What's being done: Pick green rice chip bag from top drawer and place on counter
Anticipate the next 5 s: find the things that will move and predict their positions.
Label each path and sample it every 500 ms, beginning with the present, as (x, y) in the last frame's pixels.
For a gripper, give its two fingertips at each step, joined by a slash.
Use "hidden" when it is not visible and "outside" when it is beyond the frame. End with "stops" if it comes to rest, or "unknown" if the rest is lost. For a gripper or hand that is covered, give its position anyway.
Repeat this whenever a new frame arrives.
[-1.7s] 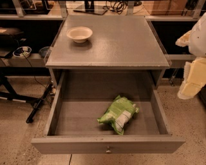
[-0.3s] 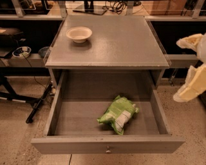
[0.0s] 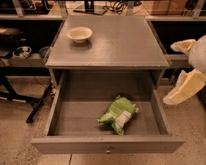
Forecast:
robot gripper: (172, 47)/(165, 101) (155, 55)/(146, 106) (149, 58)/(139, 109) (145, 59)/(136, 109) (135, 61)/(129, 111) (131, 64)/(127, 113) (128, 66)/(125, 115) (123, 68)/(121, 115) (118, 70)/(117, 114) (117, 74)/(116, 116) (119, 78)/(117, 119)

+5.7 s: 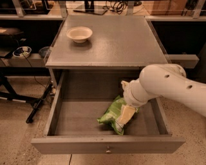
green rice chip bag: (119, 114) (119, 114) (119, 114) (119, 114) (119, 114) (119, 113) (119, 112) (119, 110) (119, 110) (118, 110) (116, 108)
robot gripper: (122, 82)/(120, 122) (120, 85)/(118, 125) (119, 87)/(117, 126) (119, 89)/(115, 127) (118, 92)/(113, 128) (116, 94)/(112, 125) (116, 96)/(112, 123) (115, 98)/(112, 119) (115, 98)/(112, 119) (115, 98)/(111, 117) (112, 98)/(110, 115)

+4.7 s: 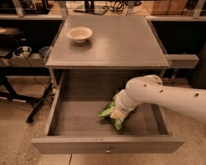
green rice chip bag: (118, 110) (117, 106) (119, 100) (122, 95) (123, 89) (120, 76) (117, 64) (114, 58) (114, 54) (113, 46) (111, 44)
robot gripper: (114, 98)/(111, 117) (112, 96)/(112, 113) (115, 88)/(117, 106) (116, 84)/(121, 103) (117, 76)/(122, 96) (115, 64)/(119, 84) (114, 53)/(117, 70) (112, 48)/(113, 64) (111, 44)/(112, 60) (109, 36)/(111, 52) (107, 34)/(109, 49)

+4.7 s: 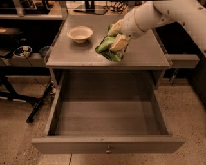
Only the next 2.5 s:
green rice chip bag: (112, 44) (110, 44) (108, 45) (107, 44) (108, 39) (109, 36)
robot gripper: (109, 34)/(110, 49) (107, 34)/(108, 49) (104, 35)/(105, 49) (103, 34)/(104, 48) (104, 30)/(105, 43) (105, 27)/(106, 40)

